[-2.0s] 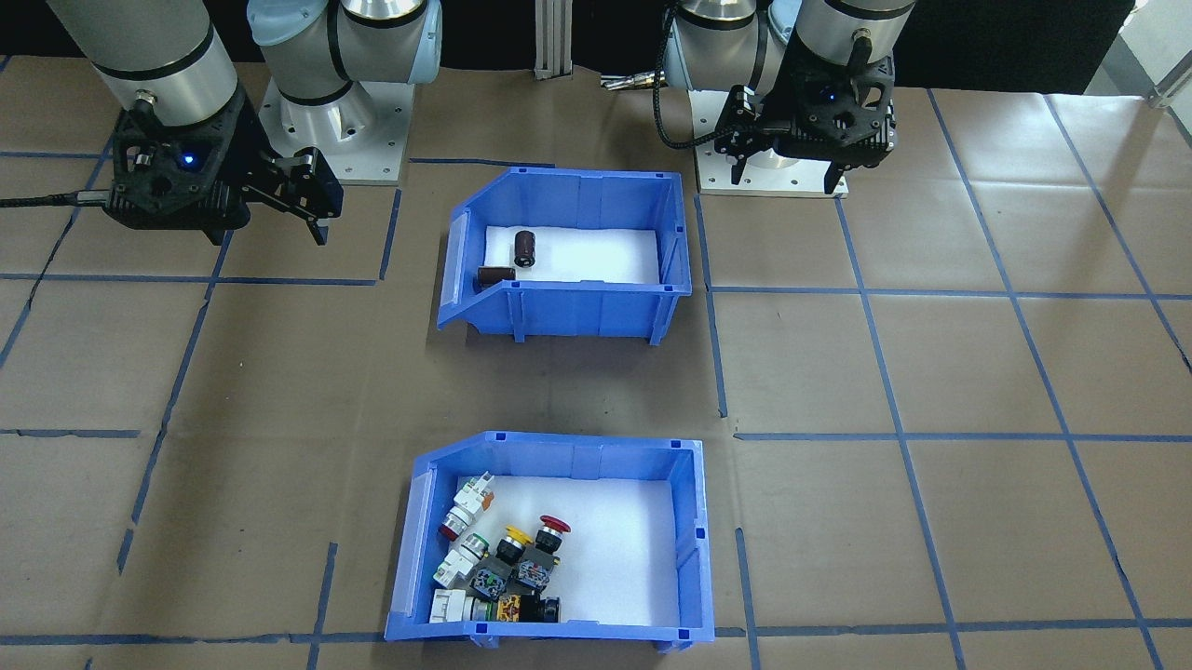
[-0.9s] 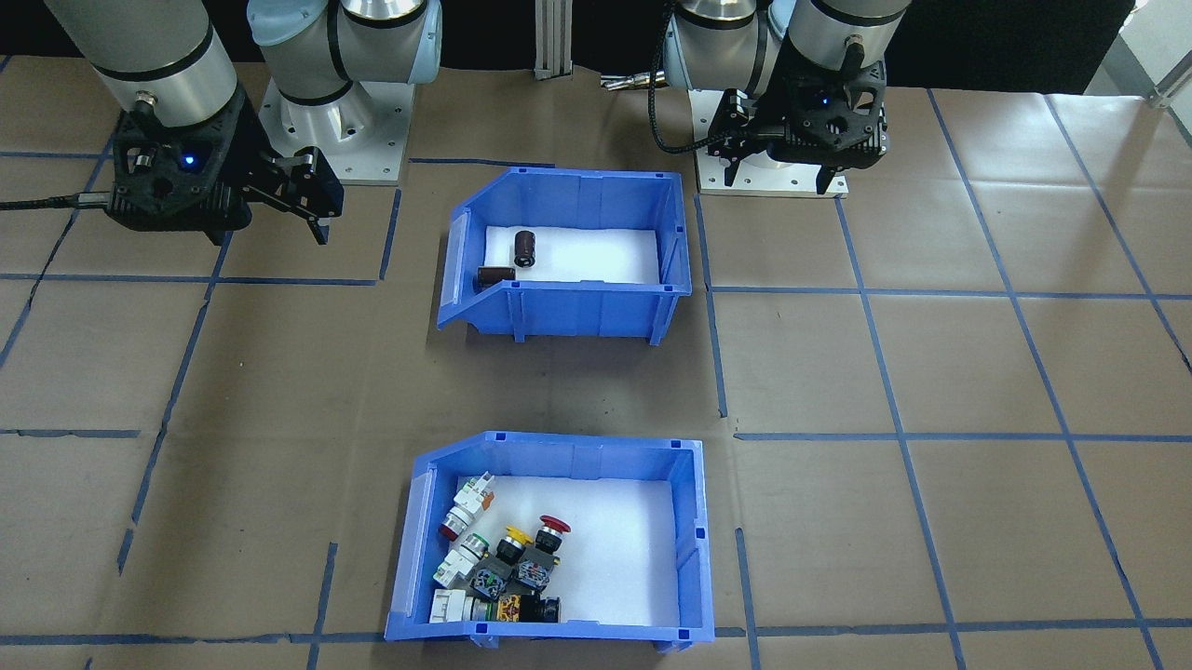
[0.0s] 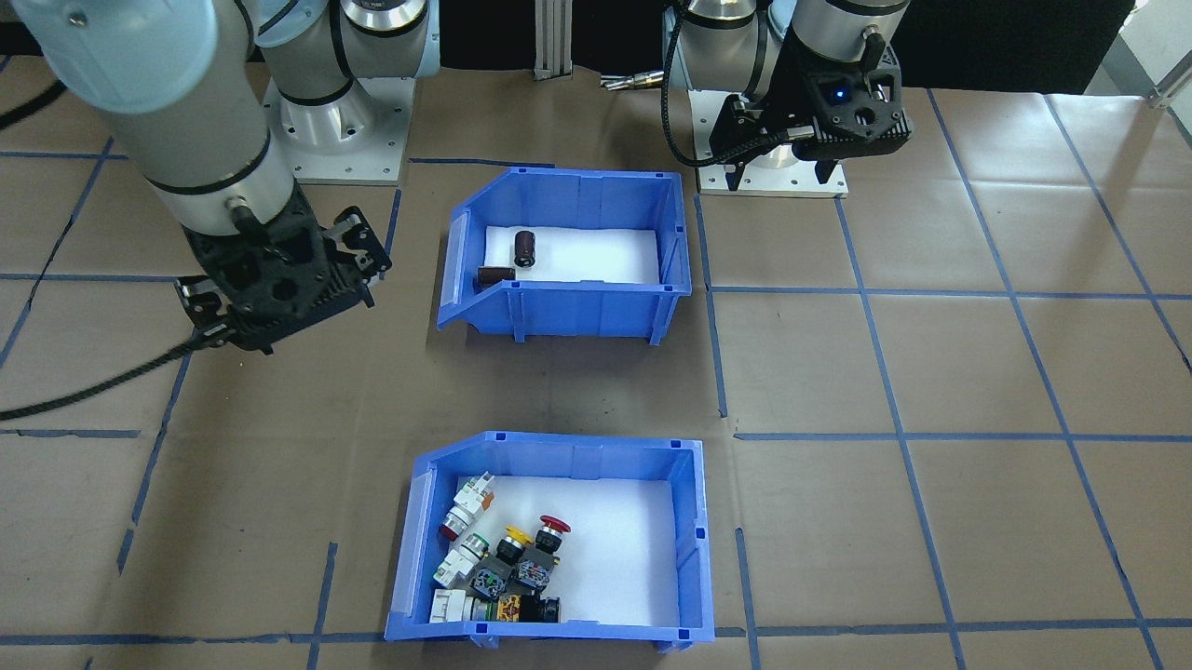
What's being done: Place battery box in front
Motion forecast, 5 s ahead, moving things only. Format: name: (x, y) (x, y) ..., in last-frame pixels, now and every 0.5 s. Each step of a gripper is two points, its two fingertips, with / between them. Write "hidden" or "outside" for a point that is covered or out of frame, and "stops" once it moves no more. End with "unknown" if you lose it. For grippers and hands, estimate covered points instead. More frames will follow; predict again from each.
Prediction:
blue bin with batteries: (566, 255) (566, 255) (566, 255) (566, 255) (566, 255) (566, 255) (566, 257) (566, 259) (569, 264) (589, 313) (616, 387)
blue bin with push buttons: (553, 538) (553, 538) (553, 538) (553, 538) (553, 538) (550, 539) (522, 552) (493, 565) (380, 570) (276, 541) (227, 496)
robot's left gripper: (818, 178)/(735, 185) (783, 156)/(718, 188) (720, 122)/(693, 171) (663, 138)/(657, 189) (636, 155)/(634, 203) (618, 158)/(617, 207) (602, 179)/(601, 221) (589, 207)/(589, 210) (587, 210)/(587, 210) (621, 226)/(621, 226) (689, 279)/(689, 279)
robot's right gripper: (366, 301)/(272, 344) (494, 357)/(438, 435) (592, 361)/(576, 442) (588, 362)/(591, 441) (598, 420)/(601, 494) (592, 457)/(593, 491) (592, 470)/(592, 470) (566, 472)/(566, 472) (431, 479)/(431, 479) (264, 440)/(264, 440) (190, 371)/(190, 371)

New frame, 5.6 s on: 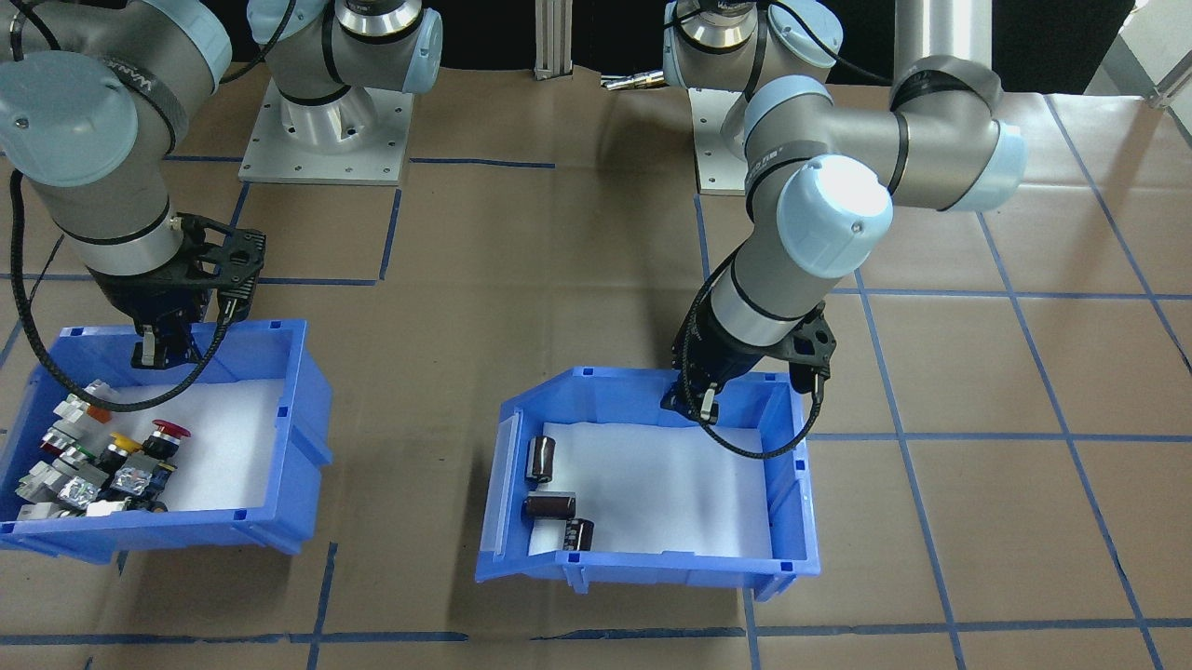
blue bin with batteries: (650, 480) (599, 508) (548, 535) (533, 543) stops
blue bin with push buttons: (166, 439) (163, 438) (159, 438) (194, 410) (245, 370) (296, 330) (376, 314) (440, 307) (462, 306) (485, 305) (490, 305)
robot's left gripper: (669, 403)/(668, 407) (592, 452)/(591, 465) (554, 428)/(550, 489) (558, 418)/(553, 487) (664, 347)/(645, 416) (817, 276)/(751, 317) (856, 216)/(769, 221) (839, 208)/(756, 203) stops
robot's right gripper: (196, 356)/(196, 356) (190, 355)/(190, 355) (184, 355)/(184, 355) (208, 329)/(208, 329) (270, 284)/(270, 284) (324, 257)/(324, 257) (402, 242)/(402, 242) (481, 241)/(481, 241) (508, 239)/(508, 239) (512, 208)/(509, 253) (511, 208)/(506, 256)

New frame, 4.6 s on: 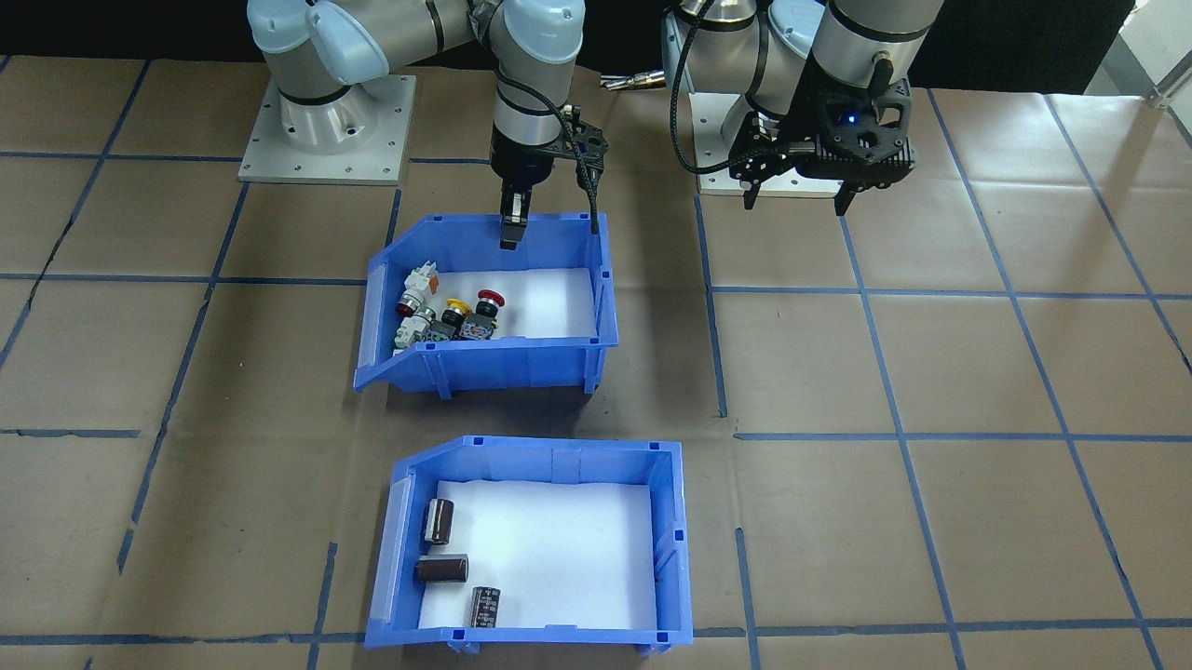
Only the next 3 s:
robot's right gripper: (512, 206)/(509, 254) (511, 208)/(505, 256) (464, 205)/(437, 262) (363, 236)/(287, 279) (298, 252)/(198, 260) (318, 244)/(227, 232) (320, 243)/(229, 231)

